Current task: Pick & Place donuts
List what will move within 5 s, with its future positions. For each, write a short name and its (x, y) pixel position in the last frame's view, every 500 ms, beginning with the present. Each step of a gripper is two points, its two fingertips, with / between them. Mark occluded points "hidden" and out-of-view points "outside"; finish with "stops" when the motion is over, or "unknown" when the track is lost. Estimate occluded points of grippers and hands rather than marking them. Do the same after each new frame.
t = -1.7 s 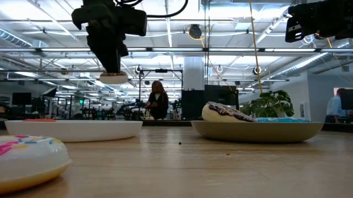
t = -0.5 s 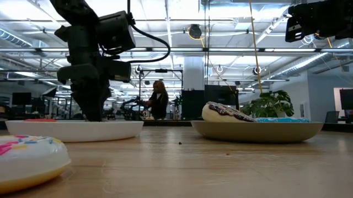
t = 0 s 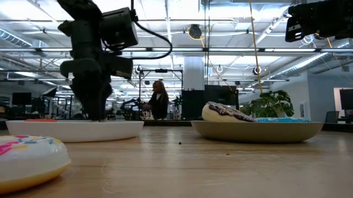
white-frosted sprinkle donut: (19, 164) (19, 164) (19, 164) (19, 164) (19, 164) (19, 164) (19, 164) (19, 164) (19, 164) (19, 164) (8, 167)
robot's left gripper: (104, 124)/(100, 123) (117, 98)/(113, 94) (126, 30)/(126, 30) (120, 23)/(119, 22) (109, 43)/(108, 42) (111, 39)/(109, 36) (121, 7)/(118, 3) (97, 43)/(71, 22) (115, 66)/(62, 28) (87, 112)/(33, 109) (68, 147)/outside

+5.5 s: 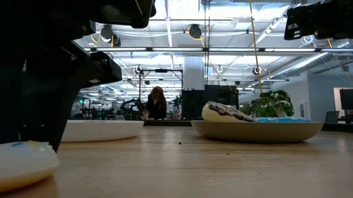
white-frosted sprinkle donut: (11, 167) (49, 109) (87, 69) (117, 64) (119, 84) (117, 116) (115, 116) (112, 118) (110, 120) (112, 116) (114, 106)
robot's left gripper: (43, 161)/(4, 167) (48, 141)/(46, 141) (91, 67)/(89, 66) (118, 62)/(117, 62) (119, 92)/(119, 92) (119, 119)/(118, 119) (116, 119)/(115, 119) (124, 126)/(123, 126) (120, 128)/(116, 129) (121, 113)/(114, 114) (118, 108)/(111, 109)

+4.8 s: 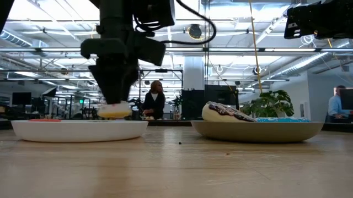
white-frosted sprinkle donut: (115, 111) (113, 98) (119, 105) (119, 111) (119, 113) (111, 117) (106, 115) (101, 113) (110, 113) (119, 112) (122, 116)
robot's left gripper: (120, 112)/(111, 112) (119, 104)/(116, 102) (112, 111)/(111, 111) (117, 111)/(118, 113) (121, 112)/(122, 113) (112, 118)/(111, 121) (112, 114)/(111, 116) (106, 113)/(100, 116) (114, 114)/(111, 115) (121, 115)/(122, 114) (125, 115)/(127, 114)
robot's right gripper: (290, 12)/(290, 12) (290, 11)/(290, 11) (290, 11)/(290, 11) (277, 7)/(277, 7) (202, 22)/(202, 22) (150, 61)/(150, 61) (142, 75)/(142, 75) (135, 85)/(135, 85) (133, 89)/(133, 89) (135, 98)/(135, 98) (134, 102)/(134, 102)

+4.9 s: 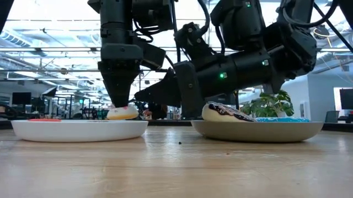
white-frosted sprinkle donut: (122, 113) (119, 126) stops
robot's left gripper: (124, 115)/(126, 114) (132, 114)/(135, 113) (130, 92)/(133, 88) (115, 63)/(111, 56) (99, 65)/(88, 62) (96, 65)/(85, 62) (102, 59)/(90, 54) outside outside (87, 17)/outside (87, 24)/(74, 4)
robot's right gripper: (134, 102)/(134, 102) (134, 109)/(134, 109) (138, 81)/(138, 81) (206, 44)/(206, 44) (258, 13)/(258, 13) (285, 17)/(285, 17) (290, 9)/(290, 9) stops

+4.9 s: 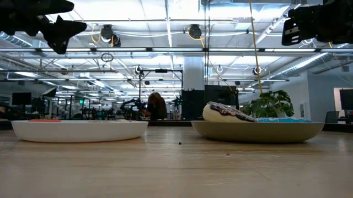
small blue-frosted donut: hidden hidden hidden hidden hidden hidden hidden hidden hidden (67, 34) (75, 68)
robot's left gripper: (87, 22)/(74, 3) outside (96, 7)/outside (0, 58)/outside outside outside outside outside (73, 21)/(72, 21) (77, 40)/(77, 40) (90, 96)/(89, 96)

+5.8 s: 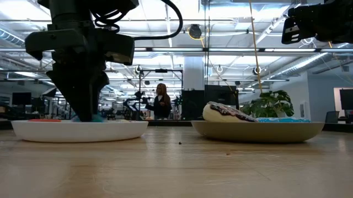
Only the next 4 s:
robot's left gripper: (96, 122)/(91, 121) (102, 112)/(93, 107) (99, 15)/(96, 11) (89, 7)/(89, 6) (74, 29)/(74, 29) (76, 48)/(76, 48) (76, 49)/(76, 49) (77, 55)/(76, 54) (78, 53)/(77, 52)
robot's right gripper: (291, 10)/(291, 10) (291, 10)/(291, 10) (288, 12)/(288, 12) (272, 30)/(272, 30) (276, 35)/(276, 35) (272, 49)/(272, 49) (279, 49)/(279, 49) stops

